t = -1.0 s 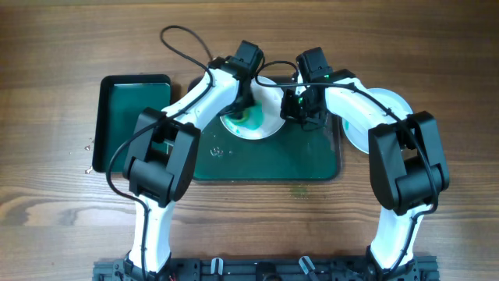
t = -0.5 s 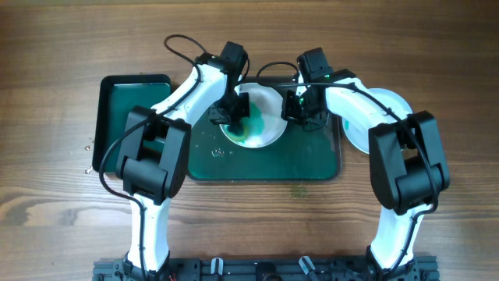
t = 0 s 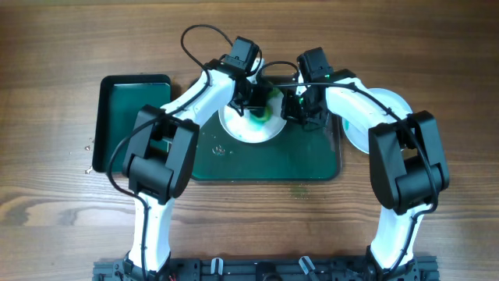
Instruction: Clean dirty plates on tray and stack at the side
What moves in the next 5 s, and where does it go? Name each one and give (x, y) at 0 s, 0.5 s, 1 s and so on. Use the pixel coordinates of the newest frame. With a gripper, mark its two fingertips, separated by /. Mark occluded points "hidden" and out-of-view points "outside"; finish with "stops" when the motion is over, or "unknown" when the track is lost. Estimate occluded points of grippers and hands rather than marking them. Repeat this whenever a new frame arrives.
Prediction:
white plate: (253, 112) (249, 111) (260, 115) (279, 105) (287, 101) (284, 107) (281, 112) (372, 97) (379, 126) stops
green sponge: (261, 111) (228, 111) (209, 113) (202, 114) (202, 114) (202, 114) (202, 114) (202, 114) (202, 114) (181, 119) (146, 123)
robot's left gripper: (261, 104)/(262, 104) (221, 105)/(221, 105) (199, 105)/(199, 105) (201, 106)/(201, 105) (201, 106)/(201, 105) (201, 106)/(201, 105) (201, 106)/(201, 105) (201, 105)/(201, 105) (201, 105)/(201, 105) (181, 109)/(181, 109) (147, 113)/(147, 113)
robot's right gripper: (285, 118)/(285, 118) (282, 118)/(282, 118) (287, 120)/(288, 120) (317, 98)/(317, 97) (334, 82)/(334, 82) (344, 76)/(344, 76) (316, 97)/(316, 97) (416, 108)/(416, 108) (410, 127)/(423, 136) (378, 97)/(403, 112) (344, 101)/(371, 109)

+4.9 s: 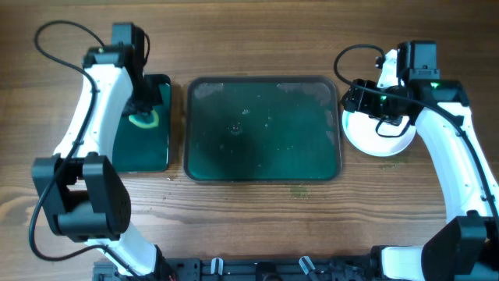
green sponge: (144, 119) (151, 138) (155, 130) (157, 125) stops
robot's left gripper: (144, 109)/(144, 109) (136, 129)/(167, 125) (118, 91)/(161, 85) (113, 88)/(158, 81) (113, 88)/(158, 81) (113, 88)/(158, 81) (113, 88)/(158, 81) (113, 88)/(158, 81) (113, 88)/(158, 81) (105, 97)/(152, 90) (130, 149)/(169, 145)
robot's right gripper: (344, 100)/(371, 109) (344, 102)/(372, 110) (350, 97)/(382, 104) (373, 99)/(418, 104) (376, 97)/(424, 98) (359, 130)/(402, 126) (352, 146)/(389, 146) stops

